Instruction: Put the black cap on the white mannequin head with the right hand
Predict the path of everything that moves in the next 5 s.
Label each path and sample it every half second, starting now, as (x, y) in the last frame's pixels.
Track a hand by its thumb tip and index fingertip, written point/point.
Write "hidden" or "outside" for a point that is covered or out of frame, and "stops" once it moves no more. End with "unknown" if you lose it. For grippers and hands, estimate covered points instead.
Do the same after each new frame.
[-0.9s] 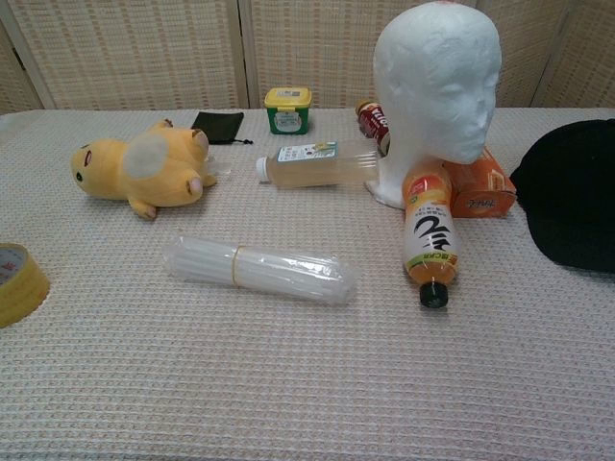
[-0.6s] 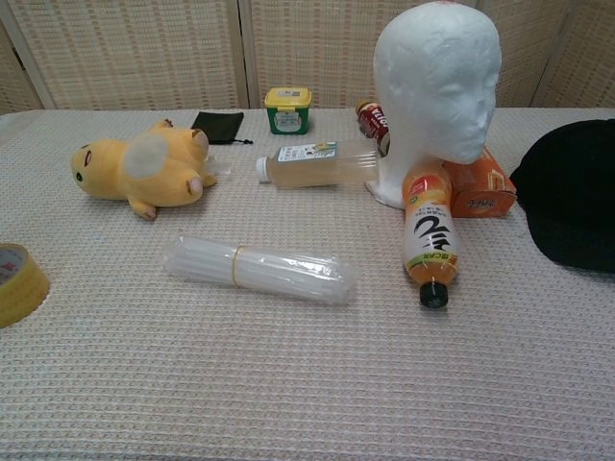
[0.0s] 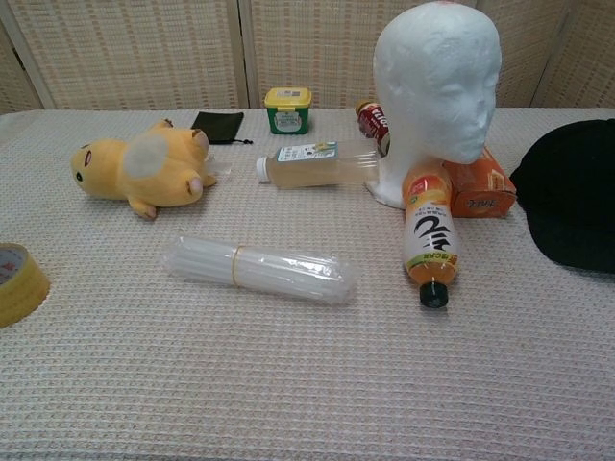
black baseball cap: (586, 195) (586, 195) (586, 195) (586, 195) (586, 195) (585, 189) (594, 156) (596, 141) (594, 118) (571, 63) (486, 24)
five-fingered robot hand: outside outside (609, 285)/(613, 235) (605, 277)/(613, 231) (599, 270)/(613, 230) (596, 255)/(613, 221) outside outside outside outside outside

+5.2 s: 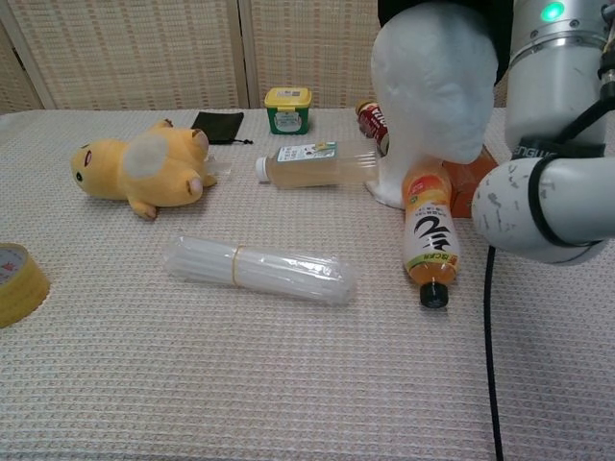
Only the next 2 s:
black baseball cap: (452, 8) (432, 8) (437, 40) (444, 44) (445, 45)
five-fingered robot hand: outside (452, 8)/(456, 0) (437, 69)/(461, 43) (494, 84)/(573, 7) outside

